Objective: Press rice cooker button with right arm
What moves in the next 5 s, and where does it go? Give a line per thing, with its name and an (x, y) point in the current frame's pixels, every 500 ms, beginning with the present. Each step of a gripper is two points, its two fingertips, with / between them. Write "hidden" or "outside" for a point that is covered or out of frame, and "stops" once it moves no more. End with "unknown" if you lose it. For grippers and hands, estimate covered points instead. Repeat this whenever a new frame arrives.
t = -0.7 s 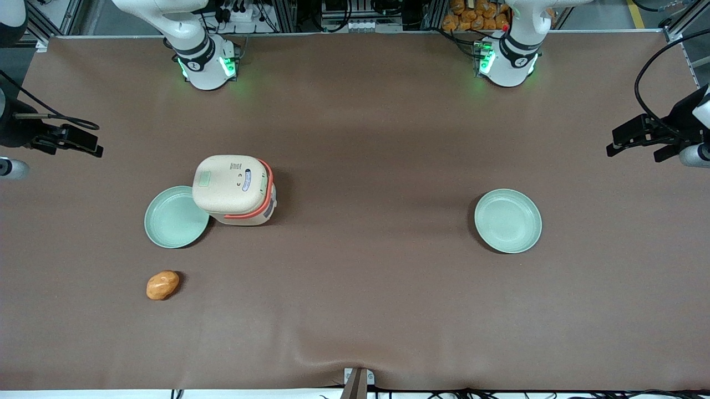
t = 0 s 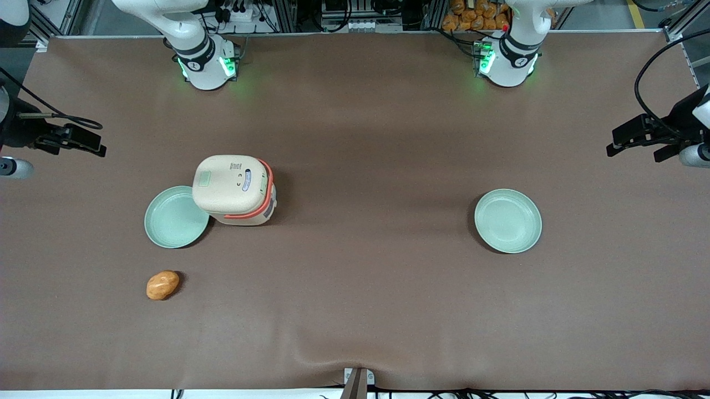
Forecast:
cream rice cooker lid: (230, 184) (230, 184) (230, 184) (230, 184) (230, 184) (230, 184) (230, 184) (230, 184) (228, 180) (236, 173) (245, 168)
gripper: (63, 151)/(105, 153) (78, 155)/(120, 154) (119, 166)/(156, 162) (165, 171)/(171, 171) (189, 179)/(189, 179) (196, 179)/(196, 179) (201, 180)/(202, 180) (203, 181)/(204, 181) (200, 184)/(201, 183) (175, 189)/(195, 186) (126, 184)/(168, 178)

